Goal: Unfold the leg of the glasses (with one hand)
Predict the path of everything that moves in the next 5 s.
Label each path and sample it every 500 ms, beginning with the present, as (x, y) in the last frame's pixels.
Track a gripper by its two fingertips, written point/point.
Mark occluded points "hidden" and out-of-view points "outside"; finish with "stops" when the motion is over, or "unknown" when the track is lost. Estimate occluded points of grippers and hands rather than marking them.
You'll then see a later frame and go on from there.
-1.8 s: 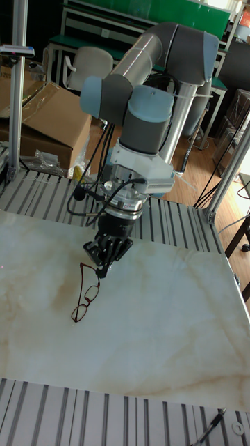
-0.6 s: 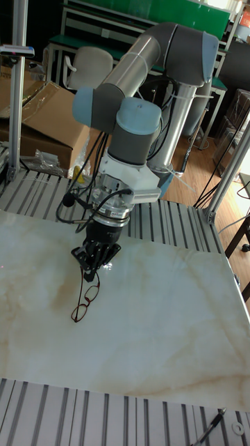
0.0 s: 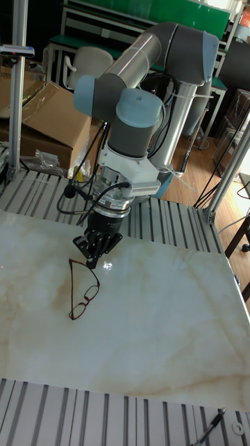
reddish-brown eyeglasses: (82, 292) (84, 293) (85, 294) (85, 294) (85, 294) (84, 292) (78, 283) (76, 279) (75, 280) (80, 278) (85, 276)
robot gripper: (90, 268)/(93, 267) (90, 268)/(100, 265) (90, 269)/(106, 263) (90, 272)/(107, 265) (89, 275)/(107, 266) (89, 276)/(108, 266) (90, 266)/(108, 257) (90, 263)/(107, 254) (89, 265)/(104, 256) (92, 264)/(102, 258) (95, 264)/(101, 261)

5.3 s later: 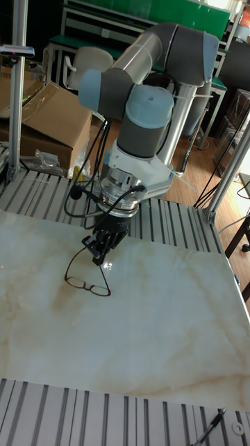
reddish-brown eyeglasses: (87, 274) (91, 267) (91, 261) (84, 263) (76, 264) (72, 265) (74, 270) (76, 274) (76, 277) stops
robot gripper: (97, 264)/(100, 263) (100, 255)/(103, 253) (101, 248)/(104, 246) (95, 249)/(97, 247) (88, 250)/(90, 248) (84, 251)/(86, 249) (83, 253)/(87, 250) (82, 255)/(88, 251) (81, 255)/(87, 250) (81, 257)/(86, 253) (83, 263)/(87, 260)

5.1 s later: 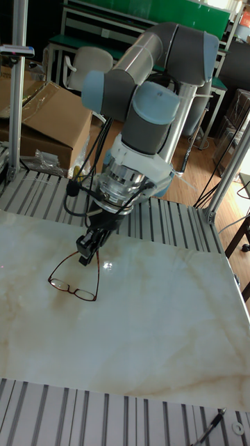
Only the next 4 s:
robot gripper: (83, 264)/(87, 261) (81, 262)/(85, 259) (79, 260)/(82, 257) (80, 259)/(83, 256) (77, 256)/(81, 254) (75, 253)/(78, 250) (77, 250)/(80, 248) (86, 247)/(89, 245) (95, 244)/(98, 243)

